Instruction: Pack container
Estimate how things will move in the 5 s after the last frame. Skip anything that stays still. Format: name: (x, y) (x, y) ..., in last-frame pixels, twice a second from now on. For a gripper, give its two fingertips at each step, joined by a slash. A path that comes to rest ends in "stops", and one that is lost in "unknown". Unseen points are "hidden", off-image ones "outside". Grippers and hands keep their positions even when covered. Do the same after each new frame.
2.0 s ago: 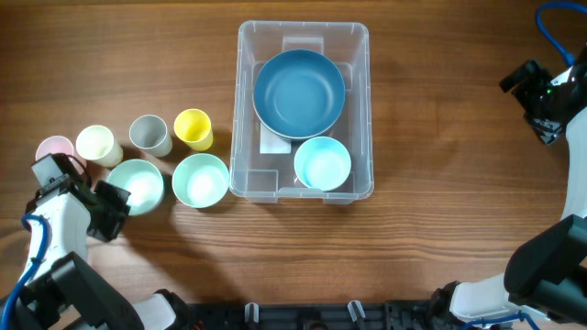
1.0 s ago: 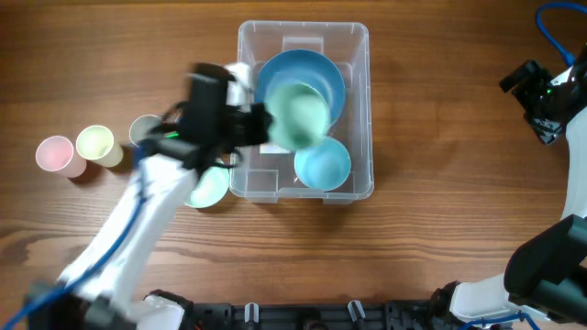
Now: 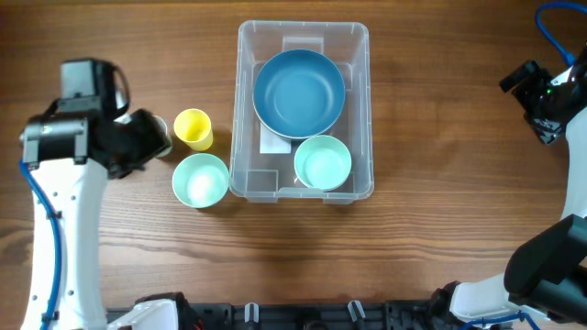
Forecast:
mint green bowl: (201, 181) (201, 181) (201, 182) (172, 105) (316, 135) (321, 154) (323, 161) stops
pink cup: hidden (60, 157) (60, 157) hidden (60, 157) (60, 157) (60, 157) (59, 159) (97, 114) (270, 105) (272, 134)
left gripper: (158, 122)/(168, 147) (186, 191)/(169, 209) (190, 190)/(183, 201) (149, 122)/(154, 134) (299, 124)/(299, 138) (174, 101)/(181, 119) (68, 129)/(67, 159) (39, 154)/(35, 178) (84, 116)/(86, 128) (264, 97)/(264, 109) (276, 123)/(275, 135)

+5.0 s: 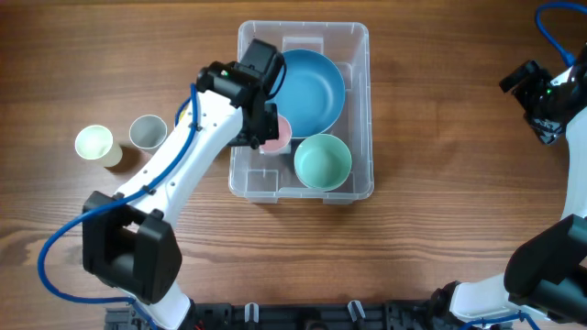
pink cup: (272, 134) (278, 149) (278, 149) (278, 149) (276, 153) (272, 160) hidden hidden hidden hidden hidden
cream cup: (98, 146) (98, 146) (98, 146) (100, 151) (155, 147) (246, 135) (277, 144) (267, 167) (265, 172) stops
grey cup: (150, 136) (150, 136) (150, 136) (150, 136) (150, 136) (150, 136) (150, 136) (150, 136) (150, 136) (160, 133) (184, 126)
left gripper: (276, 123)/(275, 135) (278, 129)/(263, 147) (153, 129)/(135, 152) (95, 138)/(84, 158) (152, 136)/(148, 150) (247, 122)/(243, 135) (281, 128)/(272, 138) (274, 148)/(255, 153) (195, 133)/(170, 148) (147, 118)/(124, 140) (173, 117)/(164, 134)

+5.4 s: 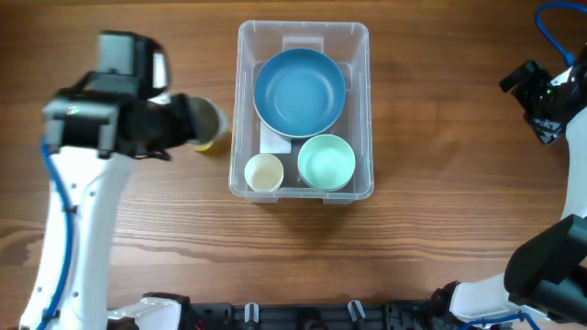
grey cup: (203, 121) (229, 142) (255, 163) (263, 171) stops
yellow cup: (194, 129) (194, 129) (194, 129) (193, 131) (192, 135) (207, 112) (232, 138) (257, 163) (262, 169) stops
left gripper: (194, 115)/(195, 129) (184, 120)/(173, 136) (174, 125)/(150, 143) (179, 126)/(155, 145) (183, 126)/(177, 140) (192, 113)/(194, 126) (227, 123)/(228, 144) (262, 134)/(261, 162) (224, 162)/(222, 211) (185, 162)/(196, 212) (182, 177)/(199, 220)

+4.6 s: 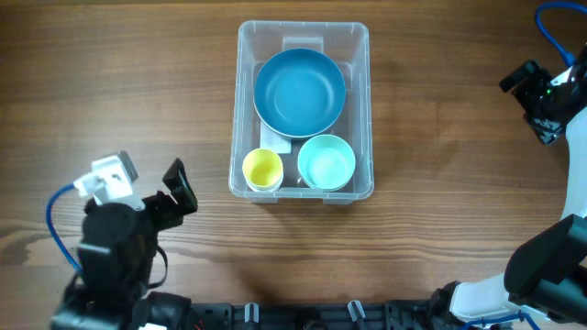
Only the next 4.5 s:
left gripper: (178, 159)/(194, 208) (183, 181)/(200, 223) (187, 195)/(204, 235) (190, 205)/(205, 243) stops
right gripper: (502, 86)/(529, 116) (502, 86)/(529, 116) (502, 86)/(529, 116) (497, 83)/(525, 115) (474, 100)/(478, 140) (440, 164)/(433, 205) (426, 185)/(418, 224) stops

